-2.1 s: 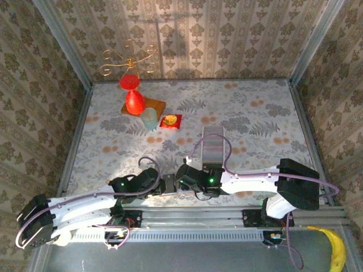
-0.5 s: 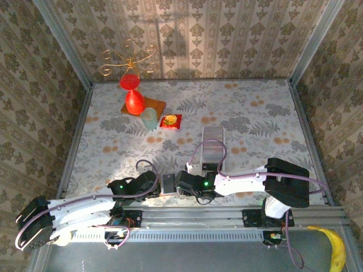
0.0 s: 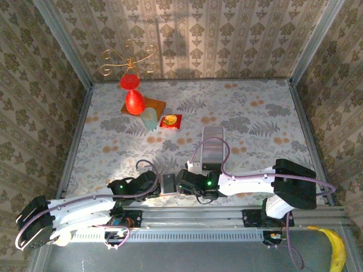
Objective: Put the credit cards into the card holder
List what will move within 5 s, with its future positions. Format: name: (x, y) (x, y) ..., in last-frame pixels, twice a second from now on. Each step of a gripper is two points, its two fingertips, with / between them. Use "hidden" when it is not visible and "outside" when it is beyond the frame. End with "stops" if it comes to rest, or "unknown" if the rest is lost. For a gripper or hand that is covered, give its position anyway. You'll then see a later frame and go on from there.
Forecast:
robot's right gripper: (182, 185)/(190, 185) (184, 185)/(188, 185) (176, 183)/(181, 183) (168, 185)/(175, 185) (166, 187)/(174, 187) (170, 177)/(176, 176) (196, 165)/(200, 156) (215, 173)/(214, 157) (212, 165)/(211, 159) (212, 163)/(211, 158) (212, 161)/(212, 158)

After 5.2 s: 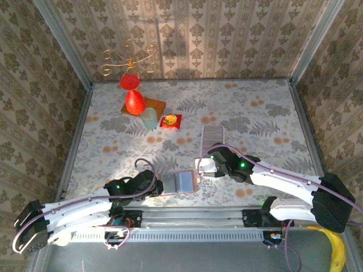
black credit card: hidden hidden hidden (191, 176) (186, 180) (180, 180) stops
robot's right gripper: (213, 160)/(213, 158) (212, 166)/(212, 166) (204, 165)/(204, 165) (194, 175)/(194, 175) (189, 180)/(189, 180) (183, 179)/(183, 179) (182, 180)/(182, 180) (183, 180)/(183, 180) (185, 178)/(185, 178) (182, 179)/(182, 179) (182, 181)/(182, 181)

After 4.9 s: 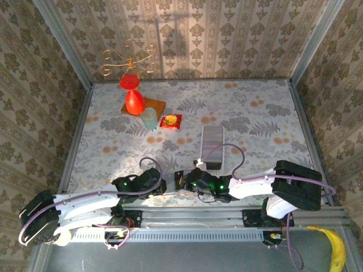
black credit card: (179, 180) (178, 182) (176, 182) (174, 181) stops
robot's left gripper: (159, 185)/(164, 184) (159, 185)/(164, 184) (160, 185)/(164, 184) (160, 185)/(164, 184) (160, 185)/(164, 184) (160, 185)/(164, 184) (159, 185)/(164, 184) (157, 185)/(163, 184) (156, 186)/(164, 185) (159, 185)/(166, 184) (165, 183)/(172, 181)
robot's right gripper: (183, 180)/(183, 180) (181, 182)/(181, 182) (179, 181)/(179, 181) (176, 181)/(180, 182) (177, 181)/(181, 182) (175, 181)/(179, 182) (172, 182)/(176, 182) (179, 181)/(182, 181) stops

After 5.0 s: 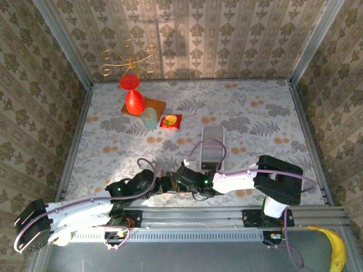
tan leather card holder: (178, 182) (175, 182) (169, 184) (169, 184) (169, 184) (174, 184) (180, 183) (183, 182) (181, 183) stops
black credit card: (171, 181) (169, 181) (162, 183) (162, 183) (162, 183) (162, 184) hidden hidden hidden hidden hidden
robot's left gripper: (165, 182)/(172, 181) (163, 182)/(163, 182) (156, 183)/(156, 183) (156, 183)/(156, 183) (157, 183)/(157, 183) (160, 183)/(168, 183) (178, 178)/(186, 178) (184, 179)/(186, 179) (182, 184)/(182, 184) (175, 186)/(175, 186) (174, 187)/(174, 187)
robot's right gripper: (180, 183)/(180, 183) (179, 182)/(181, 182) (189, 178)/(195, 177) (189, 180)/(193, 180) (191, 180)/(191, 180) (188, 179)/(188, 179) (191, 181)/(191, 181) (195, 181)/(195, 181) (195, 181)/(195, 181) (191, 181)/(191, 181) (186, 181)/(186, 181)

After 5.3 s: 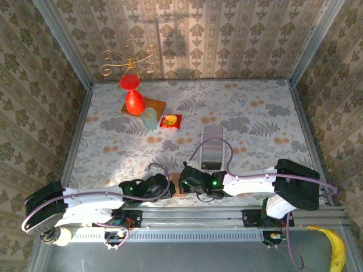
robot's left gripper: (175, 187)/(175, 187) (171, 188)/(171, 188) (169, 188)/(169, 188) (169, 189)/(169, 189) (167, 188)/(167, 188) (150, 178)/(157, 177) (120, 155)/(141, 151) (96, 148)/(118, 140) (98, 147)/(119, 141) (103, 134)/(123, 130) (106, 131)/(125, 129)
robot's right gripper: (181, 183)/(181, 183) (179, 184)/(179, 184) (178, 184)/(178, 184) (176, 186)/(176, 186) (176, 186)/(176, 186) (167, 177)/(176, 174) (200, 152)/(215, 147) (242, 133)/(265, 133) (246, 138)/(268, 138) (243, 134)/(264, 133) (242, 127)/(262, 126)

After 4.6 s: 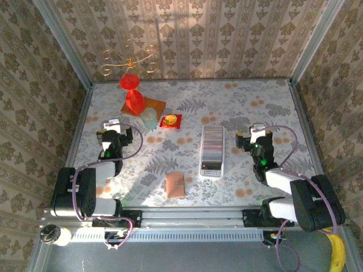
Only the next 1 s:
robot's right gripper: (241, 133)/(262, 131) (243, 123)/(263, 123) (243, 125)/(262, 125)

